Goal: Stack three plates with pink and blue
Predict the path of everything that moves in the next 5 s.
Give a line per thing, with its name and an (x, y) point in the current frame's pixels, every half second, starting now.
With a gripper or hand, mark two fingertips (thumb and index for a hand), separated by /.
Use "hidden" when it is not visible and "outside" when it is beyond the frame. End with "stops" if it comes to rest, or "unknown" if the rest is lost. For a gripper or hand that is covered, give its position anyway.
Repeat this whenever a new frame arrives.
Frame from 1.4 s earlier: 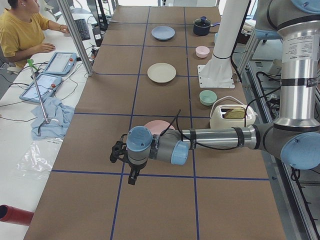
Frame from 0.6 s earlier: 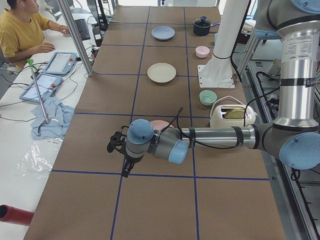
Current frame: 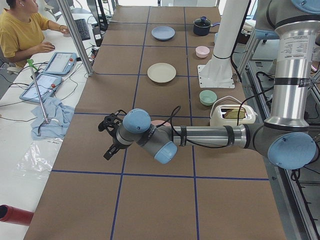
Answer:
pink plate: (158, 136) (158, 136) (158, 136) (157, 134) (156, 121) (154, 108) (152, 92) (152, 74) (159, 72) stops
hand on the right: (66, 33)/(69, 32) (69, 32)/(73, 32) (73, 32)/(78, 31) (76, 32)/(81, 30) (72, 32)/(77, 31) (69, 33)/(73, 32) (66, 33)/(70, 33) stops
robot's left gripper: (109, 155)/(122, 142) (121, 152)/(133, 140) (140, 154)/(147, 140) (148, 155)/(153, 143) (150, 149)/(151, 148) (152, 133)/(152, 132) (145, 103)/(145, 102) (151, 83)/(151, 82) (159, 78)/(159, 78) (159, 81)/(159, 77) (148, 88)/(153, 78)
robot's right gripper: (158, 5)/(155, 1) (157, 8)/(154, 4) (157, 10)/(154, 7) (157, 10)/(155, 7) (158, 10)/(155, 7) (158, 10)/(155, 7) (158, 10)/(155, 7) (158, 10)/(155, 7) (158, 10)/(155, 7) (158, 10)/(155, 7) (157, 16)/(156, 13)

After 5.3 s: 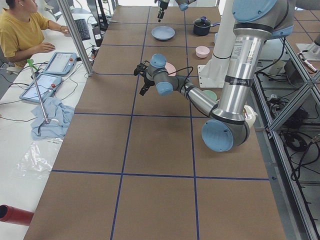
blue plate: (163, 33) (164, 33) (164, 33) (164, 34) (157, 36) (159, 47) (161, 59) (162, 67) (162, 71) stops
robot's left gripper: (142, 95)/(150, 86) (140, 97)/(148, 88) (141, 97)/(148, 88) (141, 97)/(148, 88) (141, 97)/(148, 87) (141, 97)/(148, 87) (141, 97)/(148, 88) (142, 98)/(148, 88) (141, 97)/(148, 88) (140, 99)/(147, 89) (128, 114)/(139, 105)
robot's right gripper: (159, 23)/(158, 19) (162, 27)/(161, 24) (163, 29)/(163, 28) (162, 30)/(162, 29) (156, 30)/(156, 30) (156, 35)/(156, 35) (160, 51)/(160, 51) (162, 59)/(162, 59) (159, 59)/(160, 57) (152, 45)/(152, 40) (149, 26)/(148, 21)

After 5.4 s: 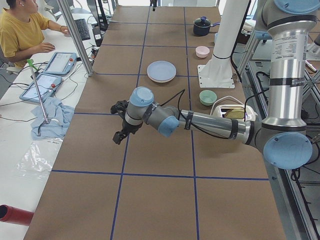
robot's left gripper: (119, 142)/(132, 133) (124, 181)/(136, 167) (131, 188)/(141, 171) (135, 185)/(143, 167) (136, 178)/(144, 161) (139, 180)/(145, 162) (140, 182)/(144, 163) stops
robot's right gripper: (154, 12)/(151, 8) (164, 6)/(162, 2) (167, 4)/outside stops

